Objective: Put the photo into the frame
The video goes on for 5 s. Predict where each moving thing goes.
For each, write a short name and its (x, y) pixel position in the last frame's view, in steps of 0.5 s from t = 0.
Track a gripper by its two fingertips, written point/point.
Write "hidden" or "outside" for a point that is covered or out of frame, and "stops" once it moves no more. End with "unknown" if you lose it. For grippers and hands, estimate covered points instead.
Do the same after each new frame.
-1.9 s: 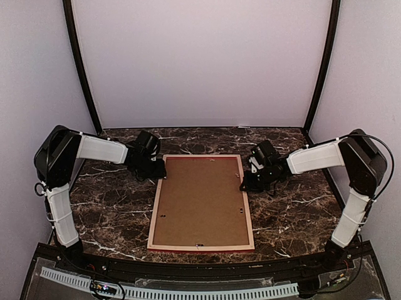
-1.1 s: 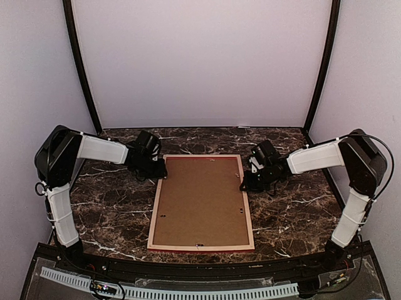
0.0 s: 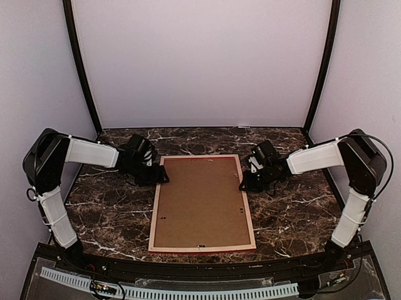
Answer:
robot's left gripper: (155, 183)/(169, 181) (150, 194)/(169, 195) (151, 207)/(171, 214) (150, 213)/(167, 221) (157, 210)/(169, 215) (157, 211)/(167, 214) (158, 213)/(166, 215) (153, 212)/(167, 214) (151, 199)/(169, 201) (155, 197)/(168, 198) (158, 196)/(166, 197)
robot's right gripper: (240, 189)/(244, 190) (242, 187)/(246, 187) (243, 185)/(247, 186) (243, 185)/(247, 186) (243, 185)/(247, 186) (243, 185)/(247, 186) (243, 185)/(247, 186) (243, 185)/(247, 186) (243, 185)/(247, 186) (243, 185)/(247, 186) (245, 188)/(255, 190)

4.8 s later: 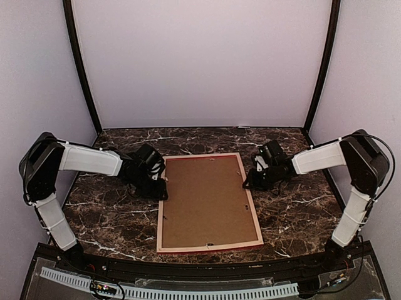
robot's left gripper: (157, 197)/(166, 197) (158, 195)/(165, 195) (158, 195)/(165, 195) (158, 195)/(165, 195) (158, 195)/(165, 195) (158, 195)/(165, 195) (158, 195)/(165, 195) (158, 195)/(165, 195) (158, 195)/(165, 195) (156, 191)/(172, 191) (157, 179)/(173, 179)
robot's right gripper: (244, 186)/(249, 187) (243, 197)/(256, 198) (245, 205)/(256, 204) (246, 206)/(254, 204) (246, 206)/(252, 204) (245, 207)/(253, 204) (247, 206)/(253, 204) (248, 205)/(253, 204) (245, 199)/(254, 197) (246, 194)/(250, 194) (246, 193)/(250, 193)

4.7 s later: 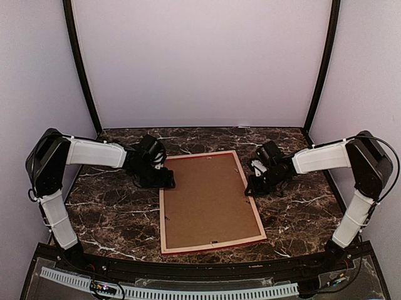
robot's left gripper: (157, 186)/(174, 186) (158, 178)/(172, 178) (159, 179)/(169, 179) (160, 179)/(166, 178) (160, 179)/(166, 178) (159, 181)/(172, 179) (160, 193)/(169, 192) stops
robot's right gripper: (246, 194)/(250, 193) (246, 193)/(250, 193) (246, 193)/(250, 193) (246, 193)/(250, 193) (246, 193)/(250, 193) (246, 193)/(250, 193) (244, 193)/(252, 193) (241, 182)/(252, 184) (237, 175)/(248, 176) (239, 175)/(247, 175) (242, 175)/(247, 175)

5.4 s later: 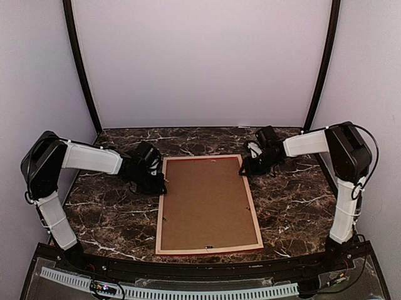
wooden picture frame with brown backing: (206, 204) (206, 204) (206, 204) (205, 202) (205, 199) (205, 198) (208, 191) (214, 200) (215, 204) stops
robot's left gripper: (160, 193)/(166, 192) (159, 193)/(170, 192) (157, 179)/(175, 178) (161, 155)/(178, 160) (166, 154)/(178, 161) (173, 158)/(176, 160) (163, 164)/(166, 165) (152, 195)/(160, 195) (147, 202)/(166, 201) (152, 187)/(167, 190) (157, 186)/(166, 188)
robot's right gripper: (240, 173)/(248, 173) (245, 185)/(256, 186) (248, 196)/(253, 196) (245, 184)/(248, 184) (234, 179)/(243, 173) (252, 173)/(265, 171) (264, 187)/(279, 190) (261, 202)/(276, 206) (262, 199)/(274, 200) stops

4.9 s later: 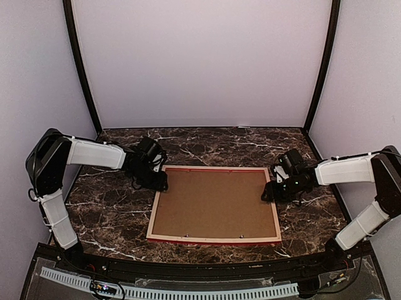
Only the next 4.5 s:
robot's left gripper: (157, 186)/(167, 188) (158, 187)/(164, 188) (157, 190)/(165, 190) (149, 194)/(165, 194) (154, 201)/(164, 202) (155, 202)/(164, 202) (155, 202)/(164, 202) (155, 202)/(164, 202) stops

